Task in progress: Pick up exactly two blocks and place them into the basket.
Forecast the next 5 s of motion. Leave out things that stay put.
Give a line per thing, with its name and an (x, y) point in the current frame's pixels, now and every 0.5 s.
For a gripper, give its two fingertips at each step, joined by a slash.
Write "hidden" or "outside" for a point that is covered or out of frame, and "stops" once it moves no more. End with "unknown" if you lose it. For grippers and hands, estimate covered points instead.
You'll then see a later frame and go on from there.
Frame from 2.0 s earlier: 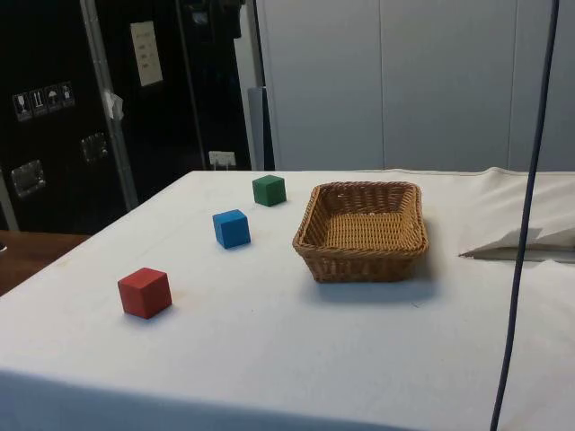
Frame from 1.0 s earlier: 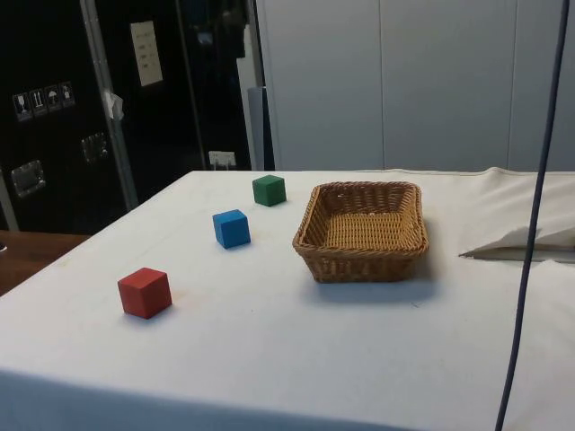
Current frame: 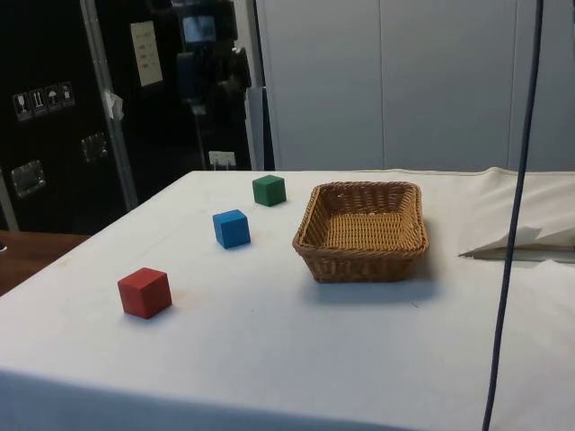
blue cube: (232, 229) (232, 229) (232, 229) (232, 229) (232, 229) (232, 229) (234, 229) (240, 223) (248, 200) (255, 178) (261, 158)
black robot gripper: (203, 132)/(238, 119) (195, 167)/(232, 151) (211, 185)/(243, 169) (214, 205)/(246, 187) (215, 222)/(247, 202) (214, 236)/(246, 216) (216, 244)/(246, 226) (224, 240)/(246, 224) (232, 216)/(253, 201) (239, 194)/(260, 181) (246, 174)/(266, 162)

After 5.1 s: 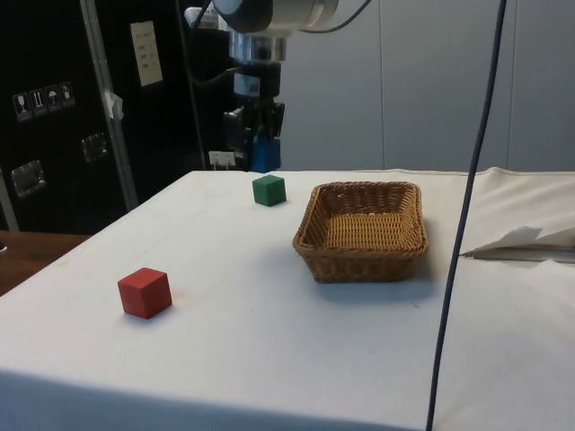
blue cube: (262, 154) (271, 152) (278, 151) (284, 150) (294, 155) (303, 160) (314, 166) (326, 173) (344, 184) (362, 194) (367, 198)
black robot gripper: (248, 170)/(268, 158) (254, 167)/(274, 155) (261, 168)/(280, 155) (268, 169)/(285, 155) (279, 173)/(294, 159) (289, 178)/(302, 164) (301, 185)/(312, 169) (314, 193)/(324, 177) (332, 204)/(341, 188) (349, 212)/(358, 196) (355, 217)/(363, 201)

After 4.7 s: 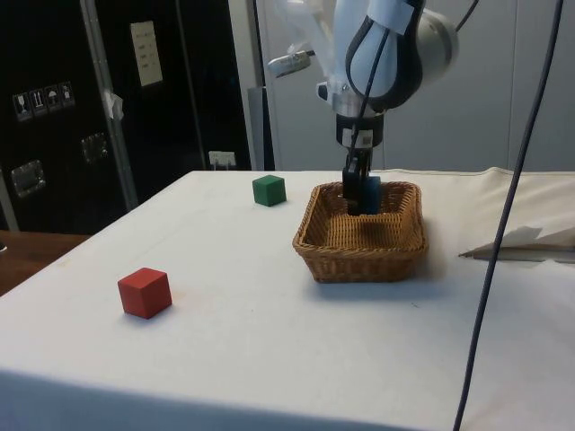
blue cube: (366, 196) (368, 199) (370, 204) (372, 208) stops
black robot gripper: (353, 215)/(361, 198) (357, 219)/(364, 203) (355, 218)/(365, 199) (354, 217)/(366, 195) (351, 215)/(364, 191) (336, 208)/(349, 185) (310, 197)/(324, 175) (274, 183)/(290, 164) (240, 181)/(259, 163) (206, 185)/(227, 168) (168, 202)/(193, 180)

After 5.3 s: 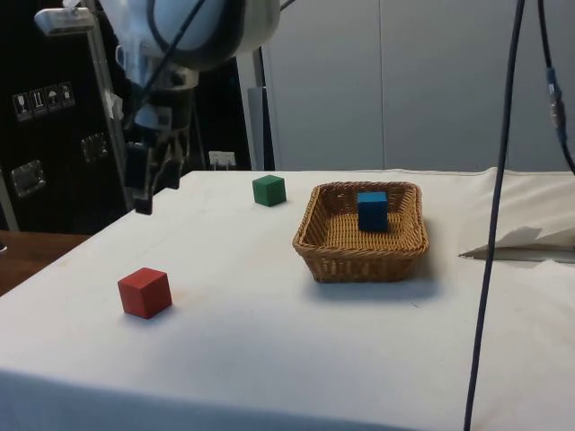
red cube: (145, 293) (145, 293) (145, 293) (145, 293) (145, 293) (144, 293) (143, 294) (145, 279) (148, 253) (158, 221) (178, 197)
black robot gripper: (144, 214)/(172, 188) (114, 224)/(148, 202) (105, 246)/(142, 223) (96, 268)/(136, 243) (108, 286)/(149, 259) (118, 301)/(158, 273) (124, 301)/(153, 279) (128, 286)/(153, 266) (131, 259)/(157, 240) (141, 226)/(166, 208) (163, 202)/(185, 185)

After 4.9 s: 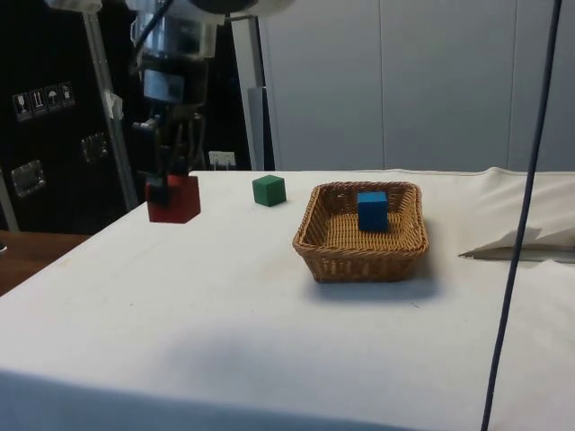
red cube: (173, 198) (199, 191) (214, 184) (236, 181) (256, 185) (279, 190) (302, 196) (327, 203) (350, 208) (369, 219) (371, 221)
black robot gripper: (157, 204)/(180, 187) (185, 195)/(204, 179) (202, 187)/(218, 173) (226, 183)/(238, 169) (249, 189)/(257, 173) (273, 195)/(279, 179) (297, 202)/(301, 184) (325, 209)/(324, 191) (349, 216)/(346, 197) (368, 228)/(363, 208) (370, 229)/(365, 210)

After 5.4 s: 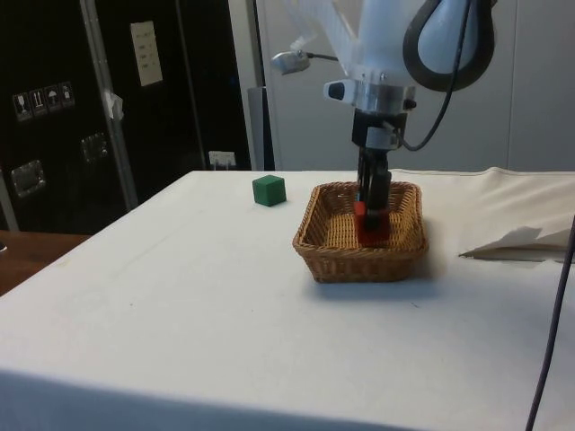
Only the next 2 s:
red cube: (372, 222) (376, 226) (381, 230) stops
black robot gripper: (372, 231)/(367, 211) (376, 234)/(370, 215) (377, 233)/(368, 206) (351, 222)/(346, 198) (325, 212)/(323, 189)

